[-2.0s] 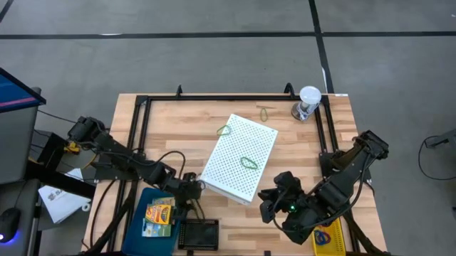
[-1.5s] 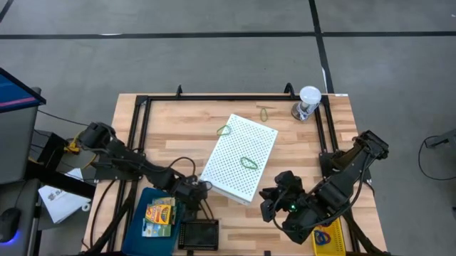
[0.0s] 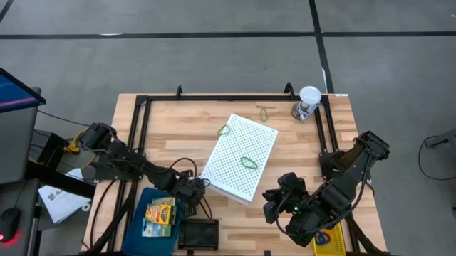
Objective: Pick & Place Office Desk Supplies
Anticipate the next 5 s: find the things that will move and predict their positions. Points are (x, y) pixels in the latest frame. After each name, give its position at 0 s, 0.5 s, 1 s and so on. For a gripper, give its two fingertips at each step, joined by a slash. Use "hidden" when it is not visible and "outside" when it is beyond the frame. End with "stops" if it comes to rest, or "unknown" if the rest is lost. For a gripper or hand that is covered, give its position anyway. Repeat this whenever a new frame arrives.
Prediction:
robot's left gripper: (197, 193)/(198, 201) (197, 194)/(199, 203) (199, 197)/(201, 206) (200, 197)/(202, 206) (201, 196)/(203, 204) (201, 198)/(202, 204) (201, 199)/(201, 200) (206, 203)/(206, 203) (192, 234)/(192, 234) (196, 231)/(194, 237) (193, 210)/(190, 219)

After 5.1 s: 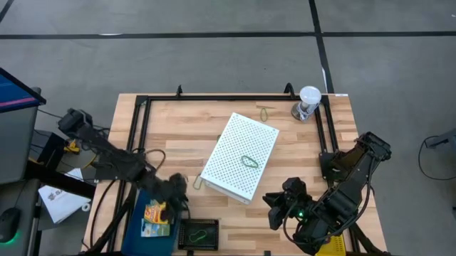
robot's left gripper: (189, 202)/(188, 210) (191, 166)/(194, 168) (193, 169)/(198, 169) (192, 173)/(199, 169) (197, 178)/(205, 173) (196, 180)/(205, 176) (194, 179)/(203, 174) (194, 178)/(200, 175) (195, 177)/(197, 176) (196, 176)/(196, 175) (191, 172)/(191, 172)
robot's right gripper: (263, 197)/(265, 195) (263, 194)/(265, 192) (262, 195)/(265, 193) (264, 199)/(267, 197) (270, 202)/(272, 200) (289, 207)/(292, 205) stops

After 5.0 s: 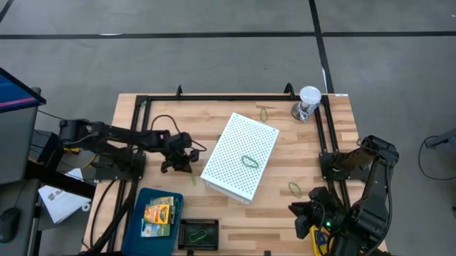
green rubber band: (193, 178) (189, 182) (192, 197) (195, 224) (200, 229) (204, 228) (209, 227) stops
robot's left gripper: (191, 172)/(191, 172) (190, 178)/(190, 178) (192, 196)/(192, 196) (196, 222)/(196, 222) (196, 231)/(196, 231) (195, 226)/(195, 233) (193, 209)/(194, 210) (188, 201)/(188, 201) (181, 198)/(181, 198) (178, 190)/(178, 190) (187, 179)/(189, 182)
robot's right gripper: (289, 207)/(291, 204) (286, 204)/(288, 202) (281, 198)/(284, 196) (280, 196)/(282, 194) (279, 198)/(281, 196) (278, 199)/(281, 197) (277, 198)/(280, 196) (276, 198)/(279, 196) (272, 198)/(275, 196) stops

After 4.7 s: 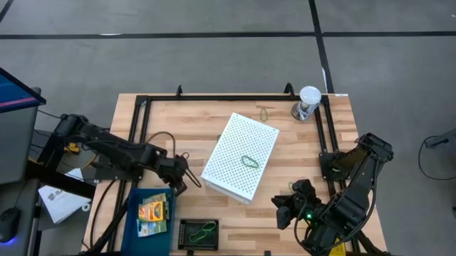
robot's left gripper: (181, 185)/(181, 186) (184, 182)/(185, 185) (174, 188)/(174, 188) (178, 186)/(178, 186) (205, 183)/(205, 185) (219, 159)/(220, 163) (236, 153)/(237, 158) (243, 156)/(242, 164) (247, 157)/(246, 166) stops
robot's right gripper: (271, 199)/(274, 197) (272, 198)/(274, 196) (271, 200)/(274, 198) (271, 200)/(274, 198) (275, 195)/(277, 193) (275, 189)/(278, 187) (277, 189)/(280, 188) (279, 193)/(282, 191) stops

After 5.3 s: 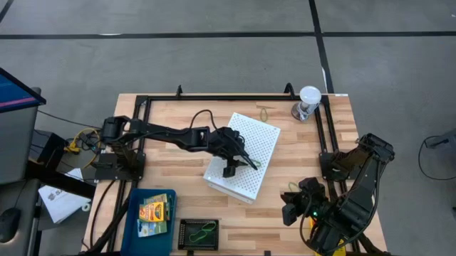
green rubber band: (252, 163) (251, 166) (246, 166) (245, 166) (235, 181) (219, 205) (202, 229) (204, 233) stops
robot's left gripper: (248, 156)/(247, 165) (248, 160)/(247, 165) (245, 163)/(245, 163) (242, 166)/(242, 166) (237, 164)/(237, 164) (214, 195)/(214, 195) (201, 226)/(201, 226) (204, 231)/(203, 233) (208, 216)/(205, 228) (208, 178)/(206, 189) (207, 162)/(206, 172)
robot's right gripper: (281, 195)/(284, 194) (280, 196)/(283, 195) (280, 196)/(283, 195) (280, 196)/(283, 194) (279, 194)/(282, 193) (277, 191)/(280, 189) (269, 189)/(272, 188) (268, 190)/(271, 189) (278, 199)/(282, 198) (278, 205)/(281, 205) (295, 196)/(301, 194)

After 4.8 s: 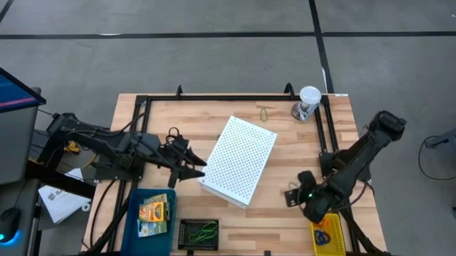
green rubber band: (295, 189) hidden hidden hidden hidden (253, 185) (226, 186) (224, 183) stops
robot's left gripper: (207, 165)/(205, 175) (208, 159)/(207, 167) (209, 156)/(208, 164) (209, 156)/(209, 164) (208, 162)/(207, 170) (223, 165)/(221, 175) (229, 161)/(226, 172) (227, 173)/(222, 182) (225, 172)/(220, 180) (226, 171)/(222, 177) (225, 172)/(223, 175)
robot's right gripper: (289, 197)/(292, 196) (293, 193)/(302, 190) (287, 193)/(293, 190) (292, 190)/(295, 189) (280, 191)/(280, 191) (252, 182)/(252, 182) (225, 186)/(225, 186) (225, 181)/(225, 181) (225, 182)/(225, 182) (224, 179)/(224, 179) (223, 177)/(223, 177)

